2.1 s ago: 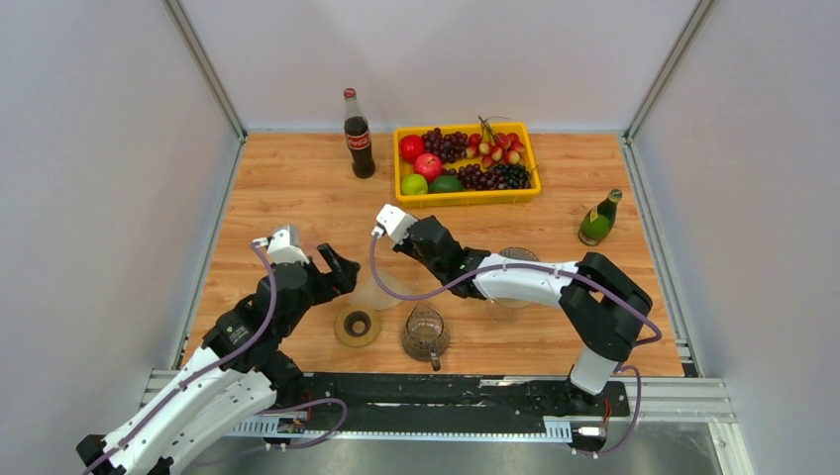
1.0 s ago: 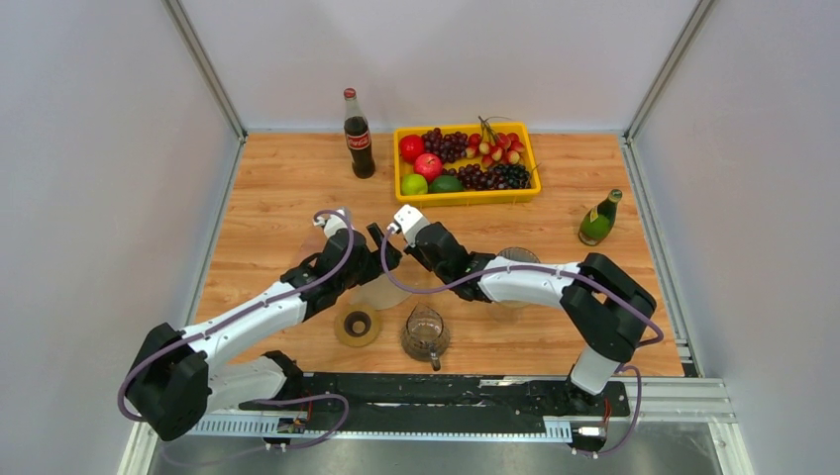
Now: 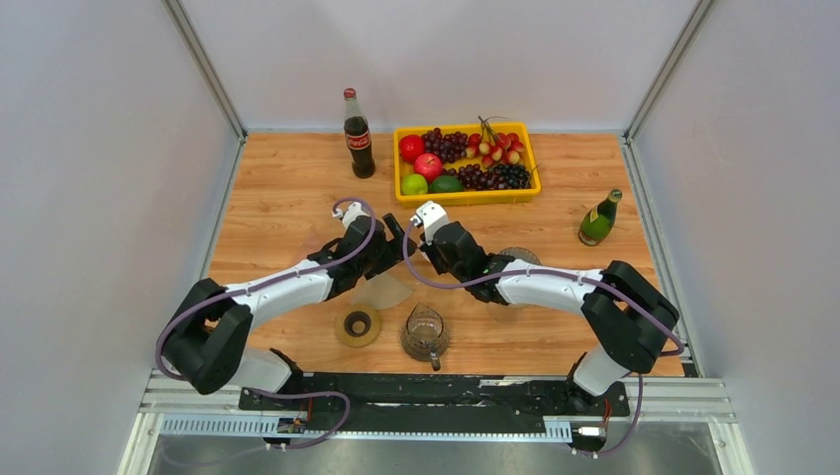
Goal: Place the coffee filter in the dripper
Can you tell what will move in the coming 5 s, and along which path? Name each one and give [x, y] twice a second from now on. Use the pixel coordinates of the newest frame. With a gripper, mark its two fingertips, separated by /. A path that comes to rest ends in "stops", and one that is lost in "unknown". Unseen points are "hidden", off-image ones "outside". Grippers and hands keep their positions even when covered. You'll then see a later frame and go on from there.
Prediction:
white paper coffee filter: hidden [427, 253] [426, 253] [425, 254] [426, 255] [413, 234] [408, 247] [409, 252] [412, 252] stops
robot's left gripper: [387, 261]/[414, 244] [401, 261]/[422, 243] [409, 262]/[423, 247] [417, 262]/[428, 250] [426, 250]/[426, 250] [408, 223]/[408, 223] [401, 235]/[401, 235] [406, 236]/[406, 236] [408, 237]/[408, 237] [411, 236]/[411, 236] [400, 234]/[400, 234]
robot's right gripper: [432, 247]/[432, 247] [433, 243]/[434, 243] [433, 243]/[433, 243] [432, 243]/[432, 243] [434, 247]/[436, 246] [417, 237]/[444, 223] [411, 244]/[438, 232] [409, 248]/[435, 241] [416, 237]/[443, 235] [414, 240]/[434, 239] [419, 241]/[430, 240]

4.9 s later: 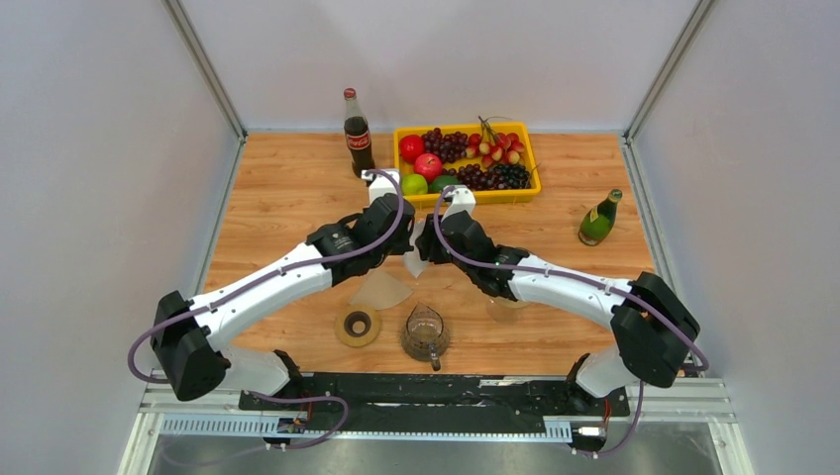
white paper coffee filter: [416, 249] [419, 245] [427, 250] [437, 241] [487, 242] [508, 251] [516, 262] stops
robot's left gripper: [404, 233]/[404, 233] [395, 239]/[395, 239] [401, 244]/[407, 245] [405, 243]/[437, 258] [381, 241]/[416, 252] [379, 246]/[414, 254] stops
robot's right gripper: [418, 241]/[430, 240] [428, 240]/[430, 240] [432, 246]/[432, 246] [442, 241]/[442, 240] [487, 238]/[487, 238] [519, 261]/[519, 261] [521, 262]/[521, 261] [515, 267]/[525, 265] [515, 255]/[539, 252] [515, 244]/[534, 239] [500, 257]/[508, 254]

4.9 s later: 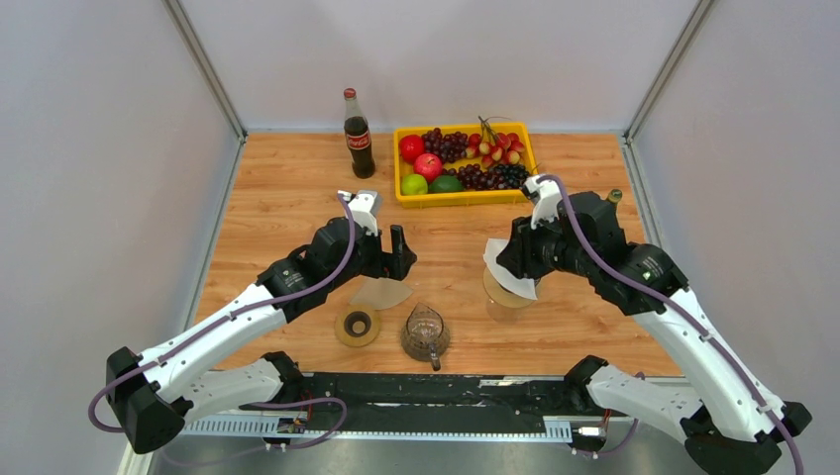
robot's right gripper: [499, 258]/[508, 254] [515, 254]/[523, 252] [509, 265]/[517, 262] [506, 271]/[514, 268] [506, 278]/[515, 275] stops

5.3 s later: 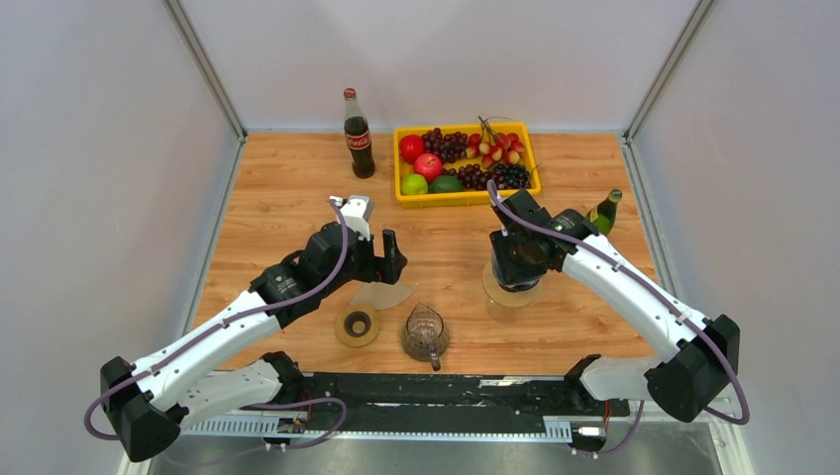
robot's left gripper: [369, 253]/[405, 259] [368, 255]/[403, 261] [367, 255]/[403, 262] [367, 255]/[403, 262] [368, 255]/[403, 262] [352, 254]/[389, 256] [315, 251]/[352, 245] [319, 279]/[354, 270] [322, 319]/[355, 308] [335, 323]/[357, 317] [342, 322]/[354, 318]
robot's right gripper: [504, 279]/[519, 275] [504, 279]/[521, 274] [506, 278]/[518, 275] [506, 269]/[520, 265] [501, 237]/[543, 228] [505, 210]/[548, 203] [507, 207]/[551, 204] [509, 215]/[552, 212] [540, 211]/[584, 217] [559, 215]/[597, 232] [556, 234]/[591, 253]

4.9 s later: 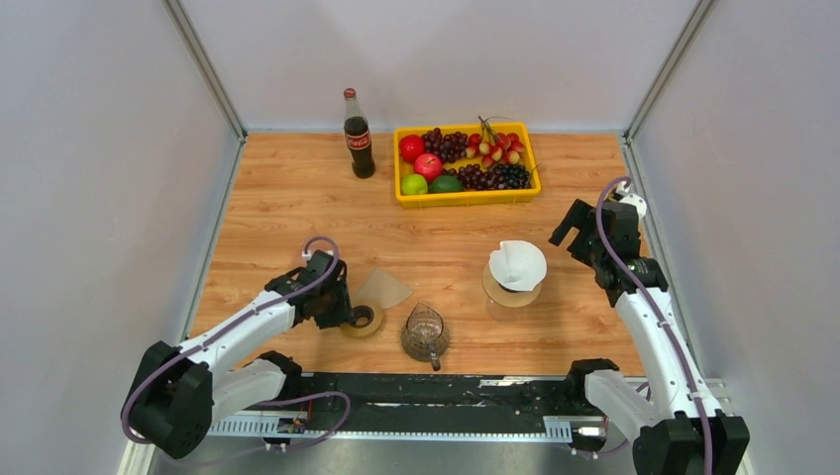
wooden ring holder: [361, 316] [365, 299] [384, 303] [402, 312] [421, 321] stops
robot's left gripper: [342, 322]/[354, 319] [347, 303]/[359, 300] [385, 284]/[396, 284] [407, 308]/[418, 312] [407, 313]/[418, 317] [403, 312]/[427, 322] [395, 294]/[427, 307] [311, 243]/[349, 235] [280, 226]/[311, 210] [303, 244]/[325, 231] [318, 243]/[321, 242]
robot's right gripper: [556, 232]/[592, 251] [555, 240]/[591, 259] stops

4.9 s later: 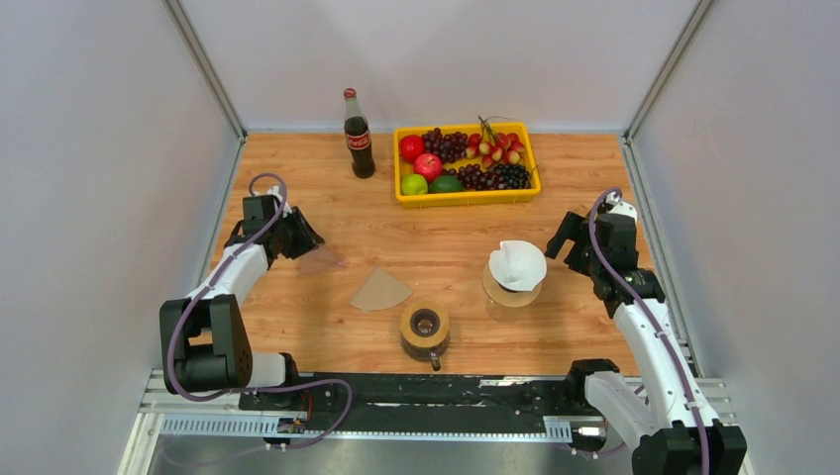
clear pinkish cone dripper: [320, 255] [314, 238] [338, 231] [383, 236] hidden hidden hidden hidden hidden hidden [423, 304]
robot's left gripper: [315, 245]/[322, 241] [319, 238]/[319, 238] [348, 207]/[348, 207] [419, 266]/[419, 266] [426, 298]/[426, 298] [436, 308]/[436, 308] [437, 310]/[437, 310] [439, 315]/[443, 321] [437, 301]/[458, 341] [414, 273]/[446, 305] [364, 265]/[399, 269]
robot's right gripper: [550, 243]/[586, 259] [550, 243]/[587, 258] [550, 244]/[587, 259] [550, 246]/[587, 260] [550, 246]/[587, 260] [550, 246]/[587, 260] [550, 246]/[586, 261] [550, 246]/[586, 261] [551, 245]/[587, 260] [556, 207]/[594, 218] [434, 247]/[465, 230]

